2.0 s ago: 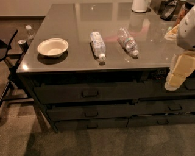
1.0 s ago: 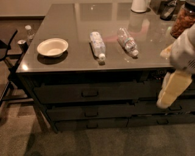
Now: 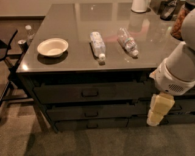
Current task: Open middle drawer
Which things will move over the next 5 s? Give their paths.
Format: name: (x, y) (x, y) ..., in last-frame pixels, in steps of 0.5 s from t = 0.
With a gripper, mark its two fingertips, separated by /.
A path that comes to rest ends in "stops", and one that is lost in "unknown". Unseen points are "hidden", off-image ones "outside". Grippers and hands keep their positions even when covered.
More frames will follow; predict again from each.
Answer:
robot gripper: (152, 124)/(150, 76) (147, 130)/(145, 84) (136, 141)/(133, 98) (135, 143)/(133, 100) (126, 150)/(125, 109) (117, 155)/(117, 116) (116, 155)/(116, 116) (112, 149)/(115, 112) (110, 144)/(115, 108) (109, 142)/(114, 108) (106, 137)/(111, 105)

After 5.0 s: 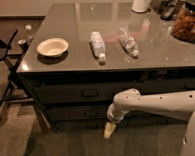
dark gray drawer with metal handle: (90, 112) (90, 112) (90, 112) (90, 112) (90, 112) (90, 112) (90, 112) (90, 112) (90, 113) (90, 115) (90, 116)
robot gripper: (106, 137)/(111, 105) (106, 137)/(111, 105) (107, 135)/(111, 104) (108, 134)/(111, 103) (107, 130)/(110, 101) (106, 130)/(109, 101) (105, 131)/(108, 103) (105, 134)/(107, 106) (105, 136)/(107, 107) (105, 137)/(107, 107) (105, 138)/(107, 107)

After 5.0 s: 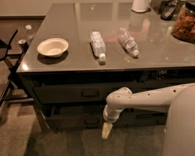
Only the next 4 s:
dark gray drawer with metal handle: (90, 116) (90, 116) (90, 116) (90, 117) (90, 119) (90, 122) (90, 123) (91, 124) (91, 129)
robot gripper: (105, 138)/(107, 107) (103, 136)/(105, 107) (102, 138)/(104, 110) (104, 141)/(105, 113) (107, 145)/(108, 116) (108, 149)/(110, 119) (108, 150)/(110, 120) (113, 155)/(114, 125) (118, 155)/(120, 130)

